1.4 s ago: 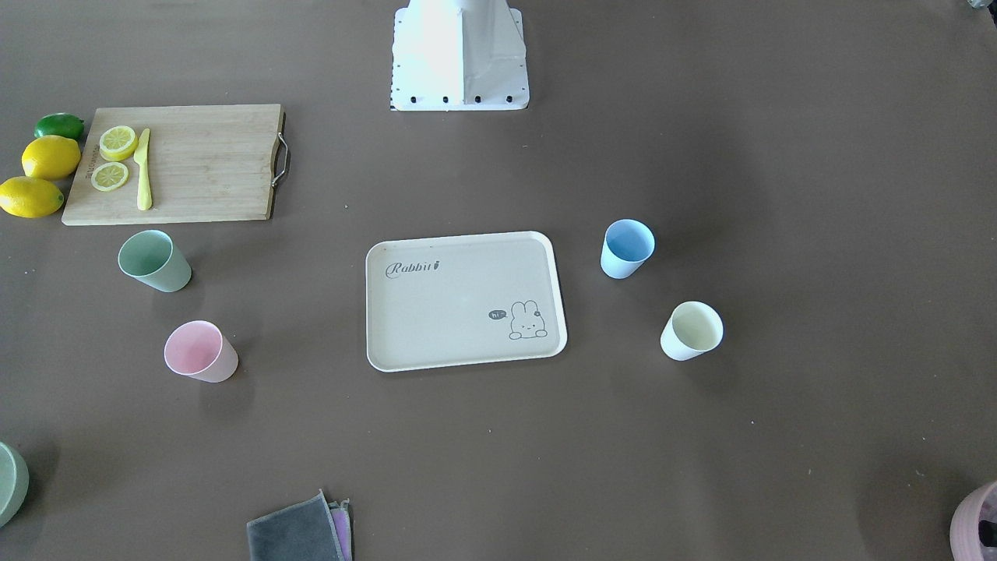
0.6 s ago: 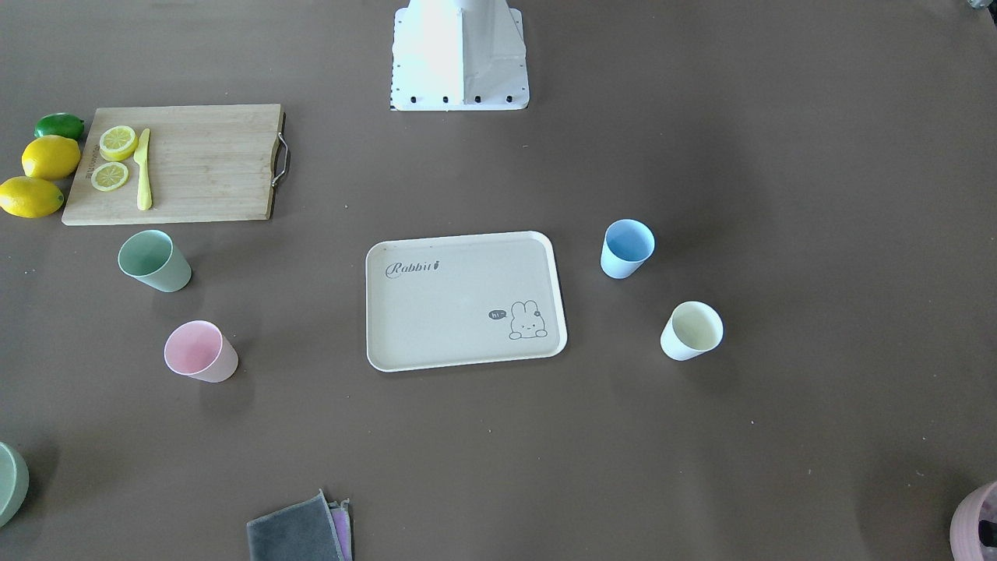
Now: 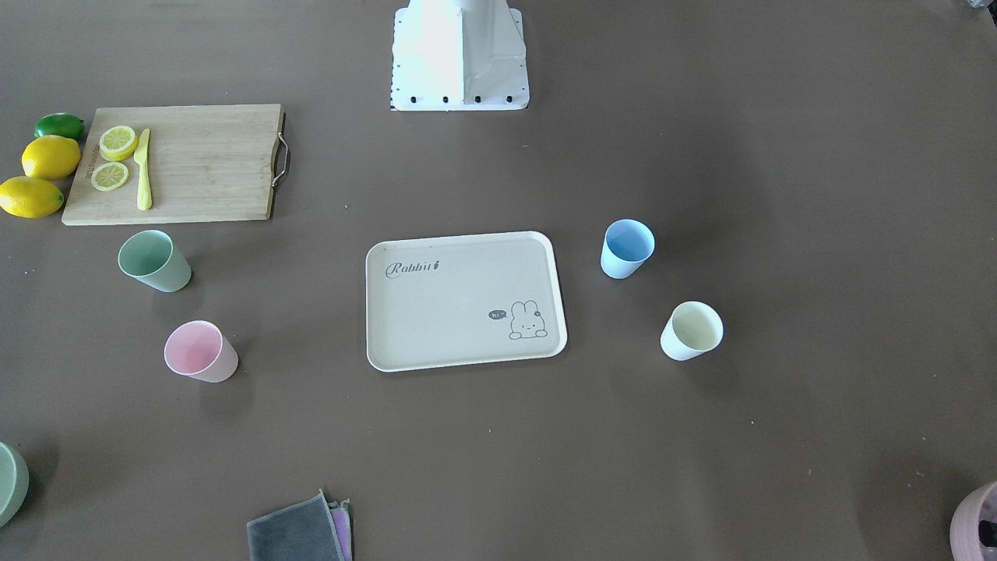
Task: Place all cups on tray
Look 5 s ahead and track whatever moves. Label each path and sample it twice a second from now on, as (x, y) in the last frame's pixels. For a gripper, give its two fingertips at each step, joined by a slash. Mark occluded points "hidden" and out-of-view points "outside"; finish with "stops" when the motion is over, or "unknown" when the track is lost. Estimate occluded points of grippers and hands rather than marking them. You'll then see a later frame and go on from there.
robot's left gripper: outside outside outside outside outside/(982, 234) (906, 234)/(854, 230) (839, 240)/(788, 236) (823, 243)/(772, 240) (819, 244)/(767, 240) stops
robot's right gripper: outside outside outside outside outside outside (31, 251)/outside (109, 262)/(48, 267) (141, 257)/(84, 261) (154, 257)/(100, 261) (161, 269)/(147, 270)

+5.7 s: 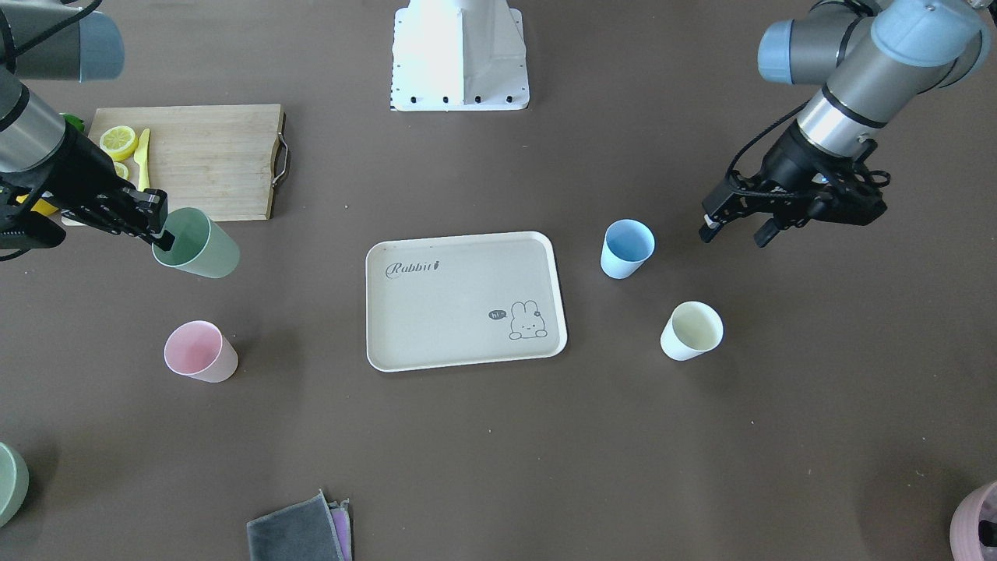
green cup: (196, 243) (216, 240) (259, 240) (320, 240) (357, 242) (378, 246) (390, 252) (396, 258) stops
blue cup: (626, 248) (626, 248) (626, 248) (626, 248) (625, 247) (615, 243) (594, 242) (568, 243) (545, 243) (534, 245) (522, 246)
robot's left gripper: (756, 245)/(704, 240) (687, 239)/(637, 235) (683, 243)/(634, 240) (672, 247)/(630, 245) (645, 255)/(619, 254) (635, 252)/(633, 252) (614, 241)/(612, 241) (590, 240)/(588, 240) (561, 248)/(559, 248) (542, 254)/(540, 254) (533, 251)/(532, 251)
robot's right gripper: (170, 246)/(168, 246) (188, 242)/(186, 242) (235, 242)/(233, 243) (299, 243)/(297, 243) (334, 243)/(332, 243) (356, 248)/(354, 248) (380, 259)/(378, 259) (392, 263)/(375, 262) (385, 266)/(327, 262) (262, 317)/(190, 315) (175, 360)/(98, 360)

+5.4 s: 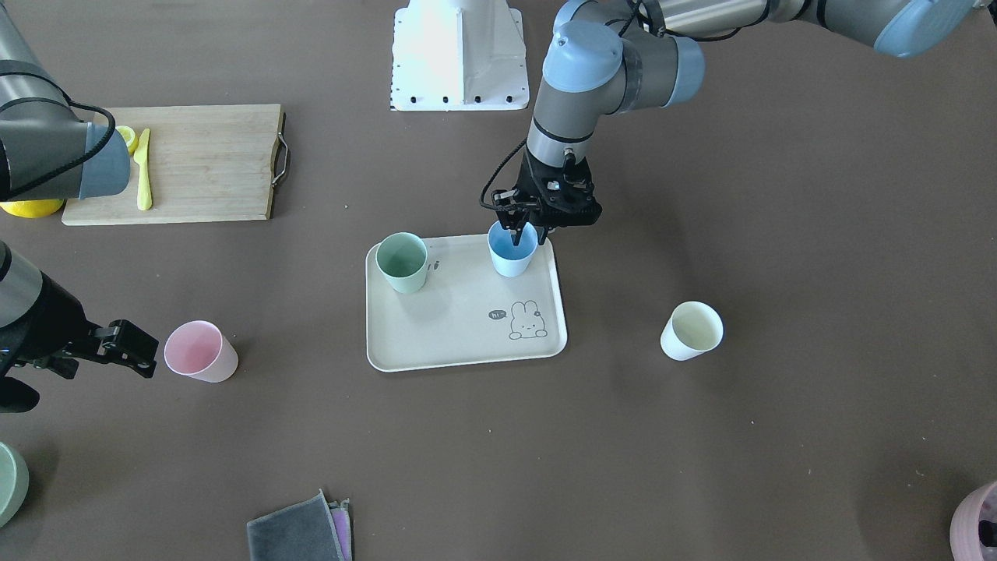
pink cup: (201, 351) (201, 351) (202, 351) (214, 349) (226, 348) (263, 339) (316, 325) (344, 316) (367, 314) (383, 319) (398, 324)
cream cup: (692, 330) (692, 330) (692, 330) (692, 330) (692, 330) (692, 330) (692, 330) (692, 330) (678, 329) (648, 326) (617, 323)
robot's left gripper: (537, 244)/(518, 244) (587, 249)/(530, 248) (640, 260)/(577, 258) (672, 274)/(606, 270) (717, 289)/(650, 284) (757, 330)/(693, 321) (770, 353)/(710, 344) (753, 346)/(696, 337) (730, 340)/(691, 333) (701, 345)/(700, 344) (649, 334)/(648, 334)
robot's right gripper: (151, 370)/(79, 371) (176, 360)/(110, 361) (201, 353)/(139, 354) (201, 355)/(174, 355) (198, 356)/(196, 356) (239, 341)/(237, 341) (294, 325)/(292, 325) (325, 317)/(323, 317) (355, 309)/(353, 309) (374, 311)/(372, 311) (385, 321)/(383, 321)

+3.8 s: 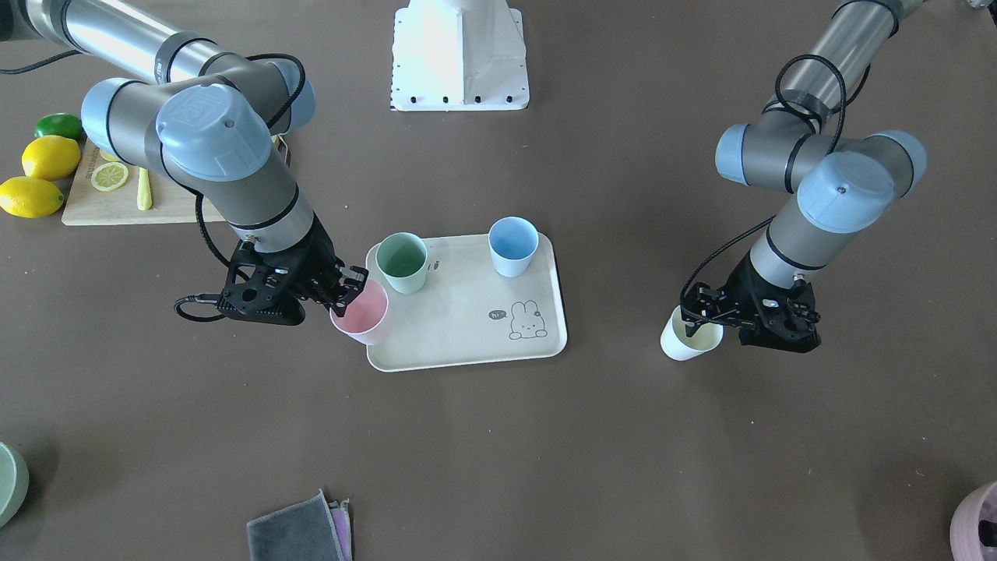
pink cup: (360, 312) (375, 317) (391, 322) (403, 326) stops
cream cup: (692, 330) (661, 328) (631, 325) (597, 319) (547, 303) (517, 298) stops
robot's left gripper: (741, 341)/(688, 333) (710, 341)/(702, 340) (678, 341)/(676, 340) (621, 324)/(619, 324) (561, 303)/(559, 303) (536, 302)/(534, 302) (541, 303)/(521, 303) (638, 315)/(572, 307) (848, 331)/(772, 314) (955, 324)/(882, 308) outside/(956, 294)
robot's right gripper: (342, 311)/(340, 311) (368, 310)/(366, 310) (381, 316)/(379, 316) (392, 326)/(375, 324) (377, 345)/(317, 334) (331, 360)/(269, 348) (289, 369)/(226, 358) (200, 364)/(137, 358) (31, 336)/outside outside outside

